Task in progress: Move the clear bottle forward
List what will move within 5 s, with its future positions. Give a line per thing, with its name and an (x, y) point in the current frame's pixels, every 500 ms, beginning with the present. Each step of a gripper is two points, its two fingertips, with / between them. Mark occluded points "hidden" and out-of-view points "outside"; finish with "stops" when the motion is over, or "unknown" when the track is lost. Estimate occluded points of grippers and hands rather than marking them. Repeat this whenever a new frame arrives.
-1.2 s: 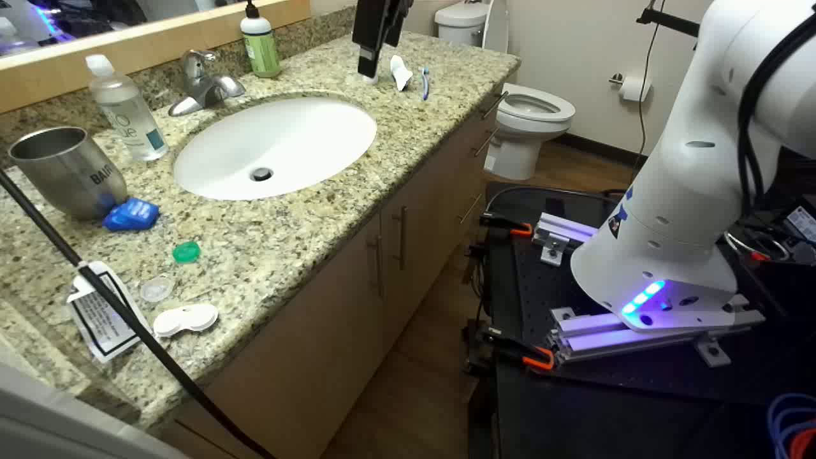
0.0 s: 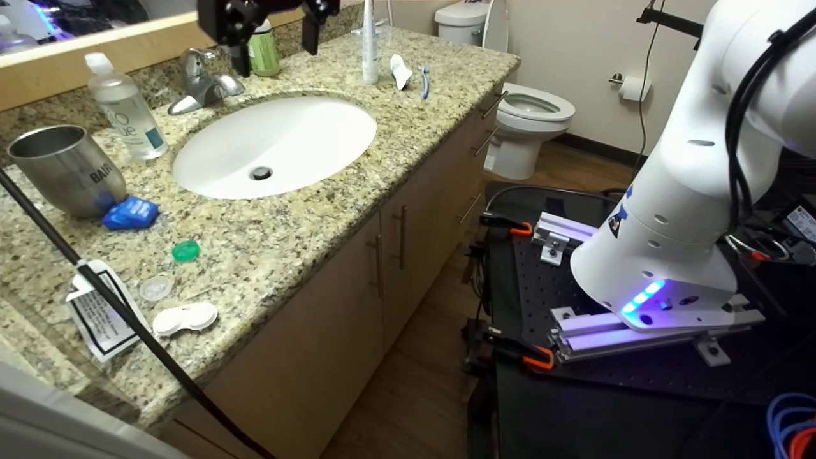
clear Biotrue bottle: (127, 112) (127, 112) (127, 112) (127, 112) (127, 112) (127, 112) (127, 112) (127, 112) (127, 112) (127, 112) (136, 94)
gripper: (303, 51)/(243, 72) (186, 30)/(87, 17) (169, 14)/outside outside (104, 0)/outside (115, 52)/(60, 15) (137, 68)/(87, 40) (151, 92)/(103, 71) (145, 94)/(103, 75) (132, 85)/(107, 73) (148, 78)/(135, 73)

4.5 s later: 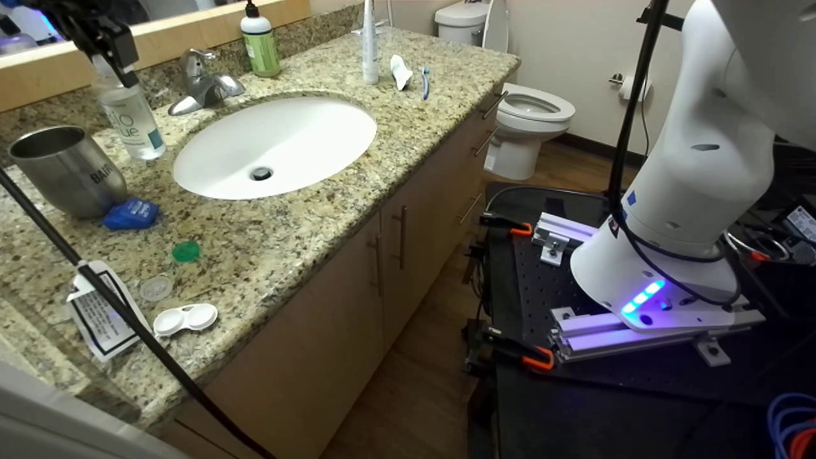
clear Biotrue bottle: (127, 112) (136, 93) (145, 74) (166, 68) (189, 65) (185, 124) (174, 182) (171, 203) (170, 217) (174, 222) (178, 226)
gripper: (131, 84)/(108, 73) (150, 78)/(137, 73) (138, 26)/(120, 24) (184, 5)/(162, 9) outside (172, 82)/(143, 89) (160, 108)/(128, 117) (170, 164)/(142, 172) (152, 157)/(122, 163) (163, 168)/(133, 172) (168, 172)/(140, 177)

